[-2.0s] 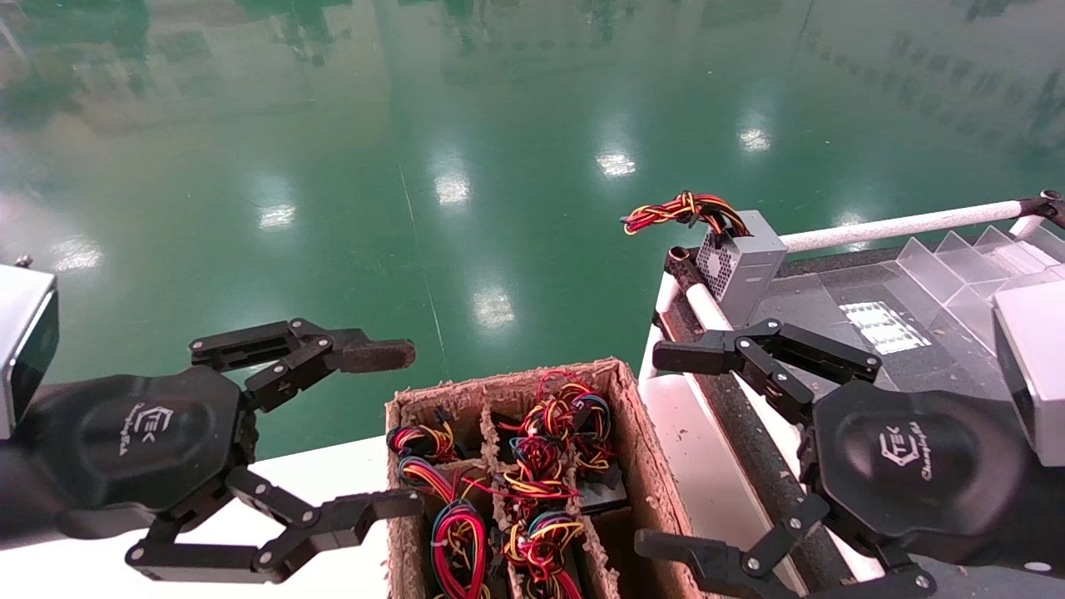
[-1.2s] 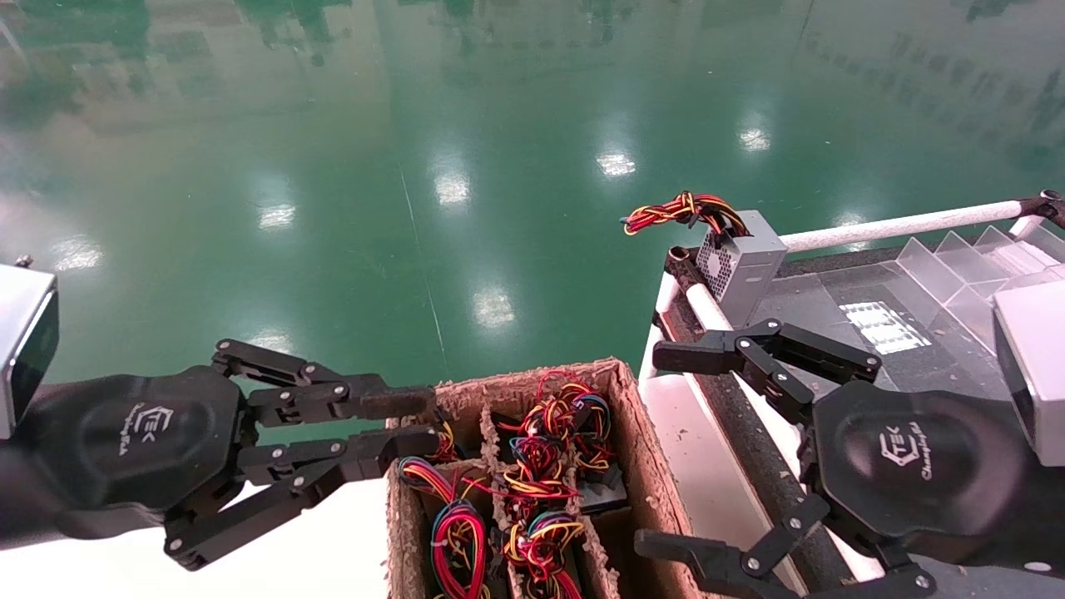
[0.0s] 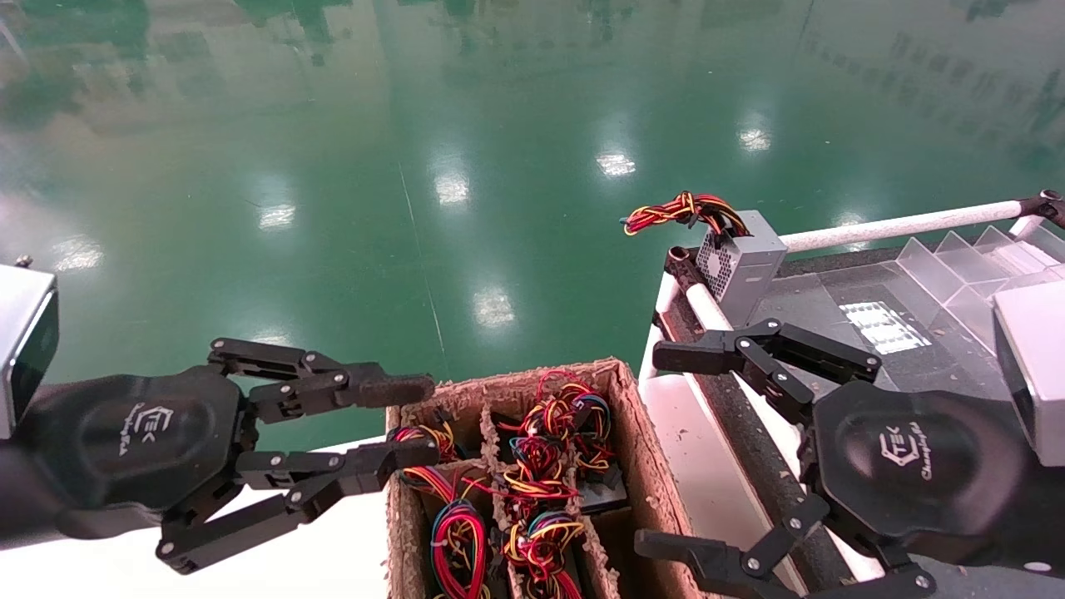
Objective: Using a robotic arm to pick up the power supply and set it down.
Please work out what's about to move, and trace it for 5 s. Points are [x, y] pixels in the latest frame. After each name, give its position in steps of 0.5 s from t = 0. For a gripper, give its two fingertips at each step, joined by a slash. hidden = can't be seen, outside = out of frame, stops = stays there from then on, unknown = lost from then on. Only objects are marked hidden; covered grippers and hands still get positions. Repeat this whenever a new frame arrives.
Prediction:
robot's left gripper: [437, 438]/[436, 401] [425, 477]/[425, 369] [407, 511]/[410, 348] [401, 521]/[404, 342] stops
robot's right gripper: [642, 539]/[652, 390] [634, 497]/[651, 379] [624, 442]/[634, 357] [619, 422]/[622, 344] [609, 425]/[608, 349] [601, 421]/[597, 347] [591, 417]/[585, 351] [585, 407]/[580, 363] [578, 396]/[576, 377] [573, 383]/[572, 369] [569, 352]/[570, 345]

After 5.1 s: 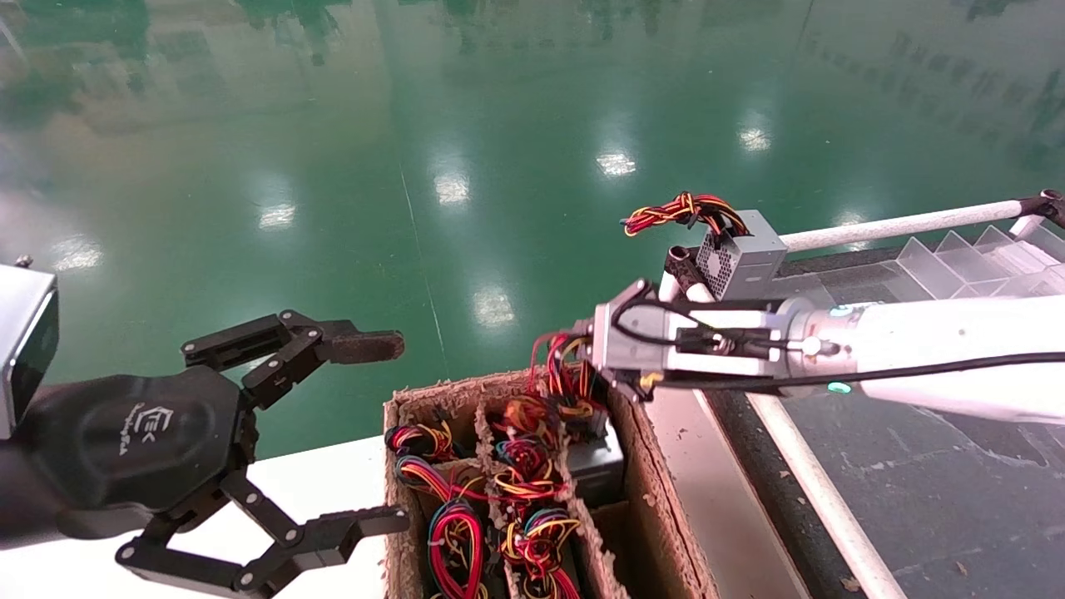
gray power supply with colored cables: [584, 448] [596, 424] [610, 419] [616, 406] [617, 383] [644, 289] [719, 263] [795, 236] [870, 210] [828, 233] [798, 249]
brown cardboard divider: [586, 531] [607, 516] [631, 516] [654, 511] [627, 521] [617, 524] [611, 526] [605, 527] stops
robot's right gripper: [571, 340]/[571, 334] [586, 320]/[586, 314] [620, 309]/[621, 304] [631, 283]/[633, 277] [644, 241]/[646, 235] [683, 110]/[687, 103] outside outside [915, 52]/[921, 46] [848, 119]/[852, 114] [822, 128]/[826, 123]

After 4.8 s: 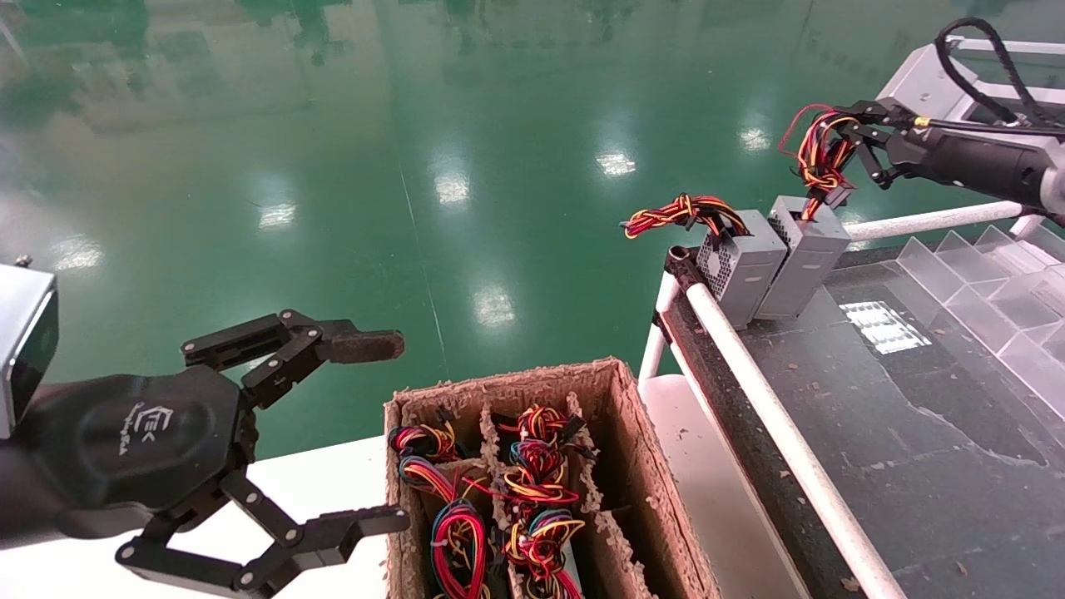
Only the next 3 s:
robot's right gripper: [830, 124]/[834, 119] [816, 134]/[819, 129] [813, 141]/[820, 131] [804, 174]/[821, 146] [810, 175]/[849, 125] [829, 115]/[892, 65] [818, 121]/[880, 67]

